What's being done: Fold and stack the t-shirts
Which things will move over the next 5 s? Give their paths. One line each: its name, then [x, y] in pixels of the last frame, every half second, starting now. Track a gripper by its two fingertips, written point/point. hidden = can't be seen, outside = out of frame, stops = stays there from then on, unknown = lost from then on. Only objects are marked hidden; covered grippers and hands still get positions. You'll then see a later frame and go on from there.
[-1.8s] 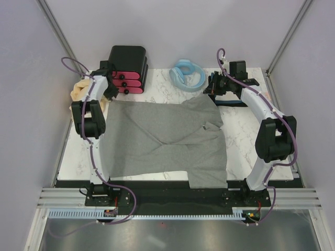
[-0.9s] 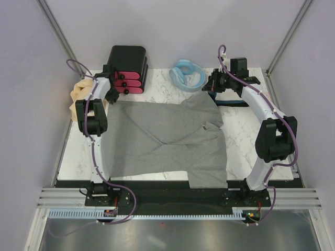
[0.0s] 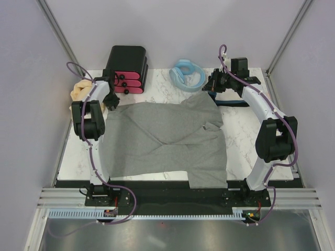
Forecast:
robot's left gripper: [111, 110]/[115, 108] [111, 103]/[114, 101] [112, 104]/[115, 103] [114, 116]/[116, 115] [118, 115]/[121, 114] [115, 110]/[118, 108] [111, 116]/[115, 114] [108, 116]/[112, 114] [108, 115]/[112, 113] [108, 117]/[112, 115] [111, 115]/[111, 115]

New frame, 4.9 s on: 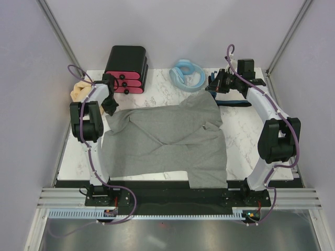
grey t-shirt: [168, 140] [168, 139] [168, 139] [168, 139] [168, 139] [168, 140] [168, 140] [168, 138] [167, 135] [166, 133] [165, 130]
robot's left gripper: [111, 115]/[111, 115] [110, 116]/[112, 115] [108, 114]/[113, 112] [109, 114]/[114, 111] [110, 116]/[116, 113] [113, 116]/[114, 116] [112, 117]/[114, 116] [114, 116]/[114, 116] [113, 97]/[113, 97] [113, 90]/[113, 90] [110, 88]/[110, 88]
robot's right gripper: [207, 89]/[207, 89] [207, 89]/[207, 89] [208, 88]/[208, 88] [207, 88]/[207, 88] [208, 88]/[208, 88] [208, 88]/[208, 88] [208, 88]/[208, 88] [209, 88]/[209, 88] [211, 82]/[211, 82] [212, 76]/[212, 76] [212, 70]/[212, 70]

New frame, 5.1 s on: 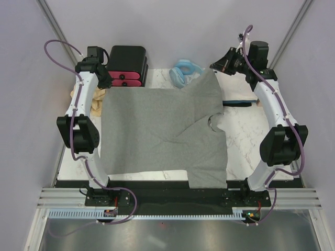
grey t-shirt: [165, 129] [165, 131] [166, 134] [167, 139] [167, 135] [166, 134] [166, 133] [166, 135] [168, 143] stops
robot's left gripper: [109, 87]/[109, 87] [111, 88]/[111, 88] [112, 91]/[112, 91] [113, 104]/[113, 104] [111, 92]/[111, 92] [114, 93]/[114, 93] [113, 89]/[113, 89] [113, 98]/[113, 98] [115, 116]/[115, 116] [114, 124]/[114, 124] [115, 128]/[115, 128]
robot's right gripper: [212, 66]/[212, 66] [209, 64]/[209, 64] [214, 86]/[214, 86] [213, 99]/[213, 99] [216, 83]/[216, 83] [217, 77]/[217, 77] [217, 76]/[217, 76] [214, 89]/[214, 89] [211, 112]/[211, 112] [212, 128]/[212, 128] [212, 136]/[212, 136]

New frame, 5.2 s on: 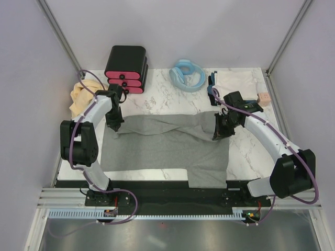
robot's left gripper: [116, 130]/[116, 130] [111, 132]/[111, 132] [105, 128]/[110, 127] [109, 137]/[114, 135] [113, 138]/[115, 137] [113, 135]/[113, 135] [107, 124]/[107, 124] [110, 137]/[114, 134] [113, 137]/[117, 135] [113, 137]/[117, 135] [115, 138]/[115, 138]
robot's right gripper: [213, 139]/[213, 139] [213, 141]/[219, 141] [206, 124]/[211, 124] [200, 121]/[205, 122] [201, 126]/[205, 126] [201, 128]/[205, 128] [203, 139]/[207, 140] stops

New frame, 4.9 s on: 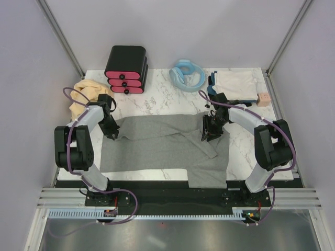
robot's left gripper: [114, 138]/[116, 138] [111, 136]/[111, 136] [105, 125]/[105, 125] [107, 131]/[110, 130] [104, 130]/[108, 128] [108, 132]/[110, 131] [109, 131]/[109, 131] [112, 129]/[112, 129] [110, 129]/[110, 129] [109, 122]/[109, 122] [109, 118]/[109, 118]
robot's right gripper: [202, 140]/[207, 140] [203, 142]/[206, 142] [203, 144]/[206, 144] [204, 144]/[207, 144] [204, 136]/[208, 136] [209, 131]/[209, 131] [208, 132]/[208, 132] [208, 132]/[208, 132] [208, 130]/[208, 130] [212, 128]/[212, 128] [213, 128]/[213, 128]

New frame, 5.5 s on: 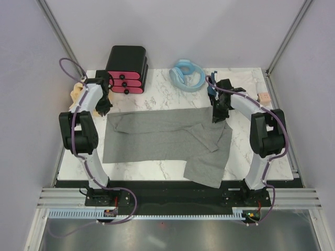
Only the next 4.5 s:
robot's left gripper: [102, 115]/[103, 115] [100, 130]/[104, 128] [89, 130]/[92, 126] [108, 133]/[112, 128] [107, 121]/[111, 116] [109, 124]/[113, 119] [115, 124]/[116, 124] [109, 117]/[109, 117] [111, 130]/[111, 130] [105, 139]/[105, 139]
robot's right gripper: [213, 122]/[214, 122] [160, 110]/[165, 109] [129, 127]/[135, 126] [143, 128]/[149, 127] [162, 129]/[167, 128] [167, 125]/[172, 125] [169, 128]/[174, 127] [171, 128]/[176, 128] [174, 132]/[181, 132] [178, 127]/[183, 126]

